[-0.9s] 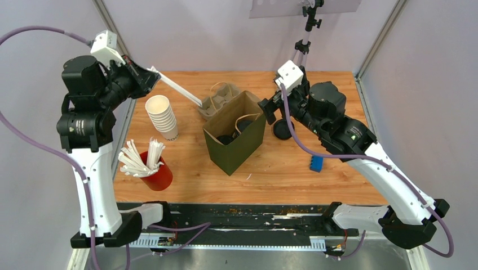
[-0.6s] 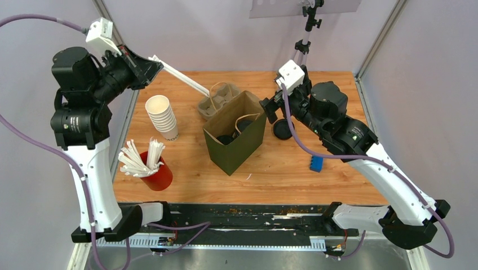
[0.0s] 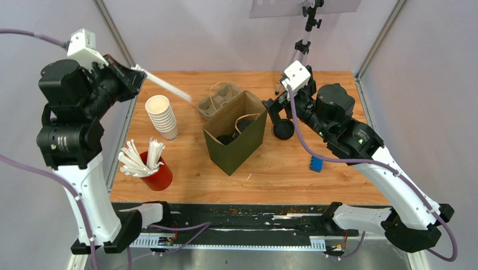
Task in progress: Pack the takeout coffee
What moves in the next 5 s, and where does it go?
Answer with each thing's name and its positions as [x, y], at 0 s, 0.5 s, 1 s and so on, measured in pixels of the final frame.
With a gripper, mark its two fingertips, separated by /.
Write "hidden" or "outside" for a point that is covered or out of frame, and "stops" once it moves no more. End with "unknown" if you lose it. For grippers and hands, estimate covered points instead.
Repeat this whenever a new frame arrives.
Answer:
white wrapped straw: [163, 83] [137, 155] [141, 156] [142, 157] [143, 141] [160, 99] [202, 73] [238, 99] [235, 115] [229, 122] [222, 129]
robot's left gripper: [143, 73]/[143, 73] [116, 130]/[116, 130] [135, 144]/[137, 144] [136, 141]/[136, 141] [127, 118]/[127, 118] [140, 88]/[140, 88] [175, 60]/[175, 60] [221, 86]/[221, 86] [216, 98]/[226, 98] [170, 96]/[194, 94] [127, 139]/[149, 133]
robot's right gripper: [264, 100]/[288, 80] [264, 106]/[288, 86] [270, 109]/[295, 90] [276, 113]/[301, 94] [276, 113]/[301, 95] [272, 109]/[297, 90] [272, 108]/[298, 90] [277, 108]/[303, 90] [278, 109]/[304, 91] [274, 110]/[299, 92] [271, 113]/[296, 94]

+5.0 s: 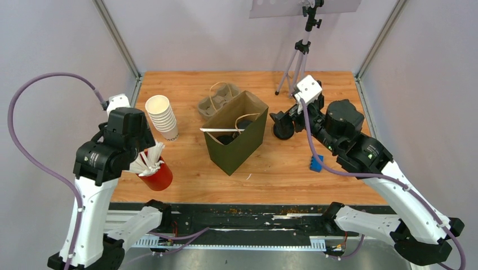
white wrapped straw: [143, 157] [143, 157] [145, 156] [139, 144] [168, 102] [202, 83] [226, 90] [241, 99] [229, 110] stops
robot's left gripper: [125, 142]/[146, 136] [128, 140]/[141, 135] [137, 137]/[138, 137] [126, 116]/[126, 116] [144, 79]/[144, 79] [167, 53]/[167, 53] [212, 70]/[212, 70] [228, 77]/[228, 77] [218, 72]/[231, 72] [179, 79]/[202, 82] [165, 112]/[188, 115]
robot's right gripper: [271, 113]/[295, 94] [278, 118]/[302, 99] [280, 118]/[306, 101] [276, 119]/[300, 101] [269, 114]/[292, 95] [270, 113]/[295, 95] [274, 113]/[299, 95] [276, 113]/[302, 95] [276, 114]/[301, 97] [275, 121]/[300, 109] [277, 118]/[304, 115]

